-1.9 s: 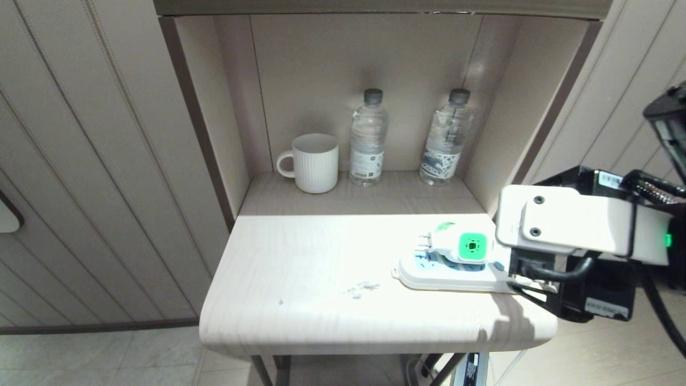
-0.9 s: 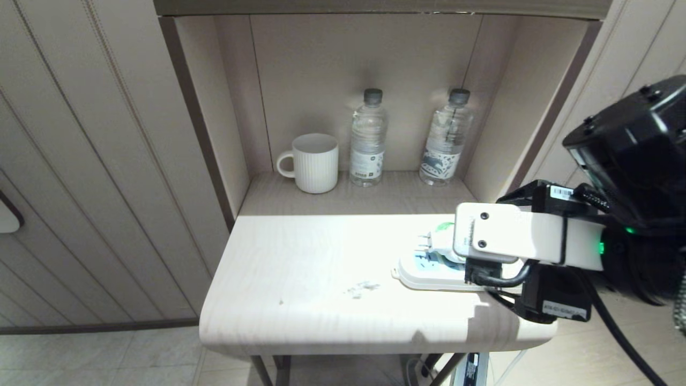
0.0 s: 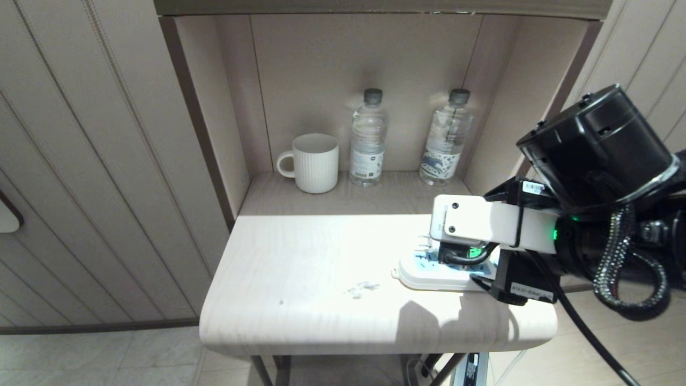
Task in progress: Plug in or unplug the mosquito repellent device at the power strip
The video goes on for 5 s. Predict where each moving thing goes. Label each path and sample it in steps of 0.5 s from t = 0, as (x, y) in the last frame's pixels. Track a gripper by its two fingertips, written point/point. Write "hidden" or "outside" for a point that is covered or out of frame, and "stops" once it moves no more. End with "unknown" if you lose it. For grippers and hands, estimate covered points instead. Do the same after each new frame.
green and white mosquito repellent device: (458, 242) (458, 242) (458, 242) (459, 241) (459, 241) (461, 238) (465, 223) (478, 202) (484, 211) (474, 232) (471, 226)
robot's right gripper: (473, 279)/(484, 200) (464, 279)/(474, 203) (461, 279)/(471, 204) (456, 268)/(469, 196) (455, 270)/(466, 202) (456, 254)/(462, 219) (458, 232)/(467, 198) (465, 215)/(480, 183) (480, 218)/(501, 193) (461, 235)/(484, 219) (464, 221)/(488, 210)

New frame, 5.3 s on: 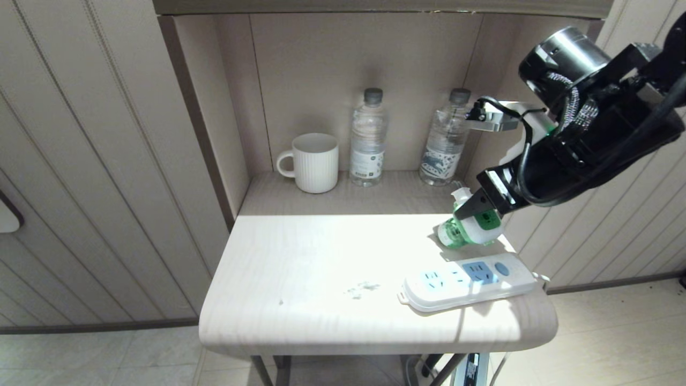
green and white mosquito repellent device: (469, 222) (462, 218) (456, 217) (454, 216) stops
robot's right gripper: (457, 218)/(480, 210) (448, 215)/(470, 209) (442, 211)/(464, 205) (438, 208)/(460, 202) (436, 205)/(458, 199) (430, 207)/(462, 198) (437, 203)/(478, 192) (486, 223)/(536, 203) (525, 244)/(567, 225) (544, 258)/(546, 256) (487, 249)/(525, 234)

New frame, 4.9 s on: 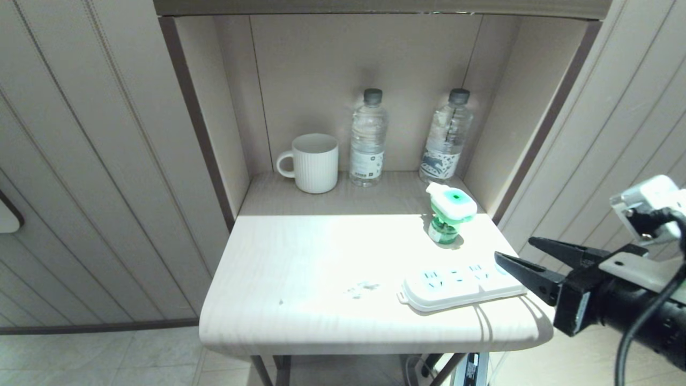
robot's right gripper: (493, 255)/(528, 240) (461, 225)/(516, 210) (456, 234)/(517, 215) (445, 220)/(508, 206) (442, 224)/(503, 211) (430, 223)/(487, 209) (423, 216)/(480, 202) (418, 209)/(475, 196) (418, 206)/(474, 193) (418, 201)/(475, 190) (429, 199)/(464, 192)

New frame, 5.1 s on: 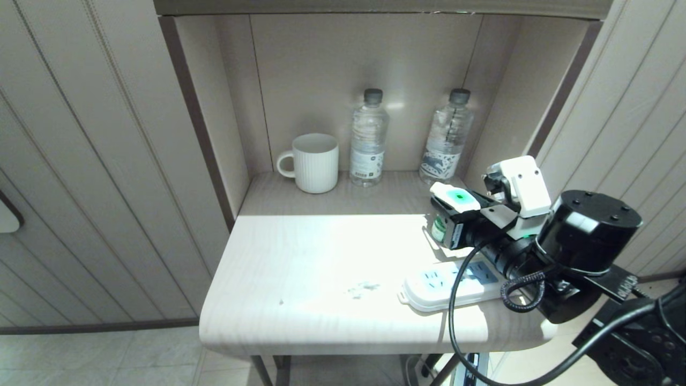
green and white mosquito repellent device: (452, 211) (456, 209) (463, 202) (480, 188) (519, 190) (578, 209) (632, 242) (639, 268) (613, 278) (586, 288) (572, 292)
white power strip: (467, 282) (467, 281) (467, 281) (467, 281) (467, 281) (467, 281) (467, 281) (467, 281) (466, 283) (465, 284) (456, 301)
robot's right gripper: (432, 199)/(462, 193) (432, 202)/(462, 196) (442, 191)/(473, 187) (461, 167)/(494, 166) (477, 144)/(509, 151) (556, 181)/(594, 186) (591, 214)/(631, 212) (575, 241)/(613, 229) (539, 264)/(573, 249) (532, 269)/(565, 254) (527, 269)/(559, 254)

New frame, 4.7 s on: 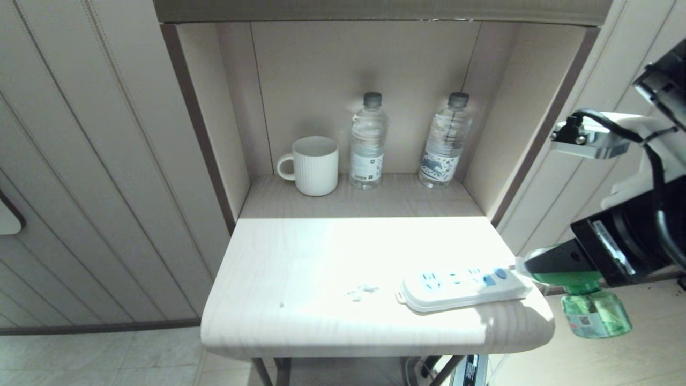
green and white mosquito repellent device: (578, 292) (569, 292) (553, 298) (531, 316) (500, 334) (466, 346) (449, 346) (443, 342) (450, 334) (462, 333) (471, 332)
white power strip: (465, 284) (451, 310) (439, 330) (436, 335) stops
robot's right gripper: (530, 270)/(562, 255) (523, 269)/(555, 254) (509, 274)/(540, 260) (488, 292)/(518, 277) (460, 323)/(488, 308) (428, 339)/(455, 324) (417, 342)/(441, 325) (409, 340)/(430, 321) (418, 331)/(439, 312) (432, 331)/(452, 312) (439, 329)/(460, 312)

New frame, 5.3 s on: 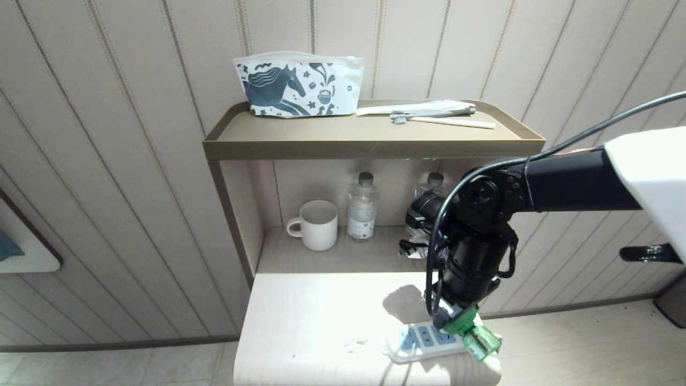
robot's right gripper: (439, 327)/(460, 310) (434, 324)/(454, 307) (433, 324)/(453, 308) (440, 329)/(461, 312) (436, 331)/(456, 314) (438, 336)/(459, 320) (437, 337)/(457, 321) (438, 342)/(458, 326) (431, 340)/(451, 324) (439, 343)/(460, 327) (445, 348)/(466, 332)

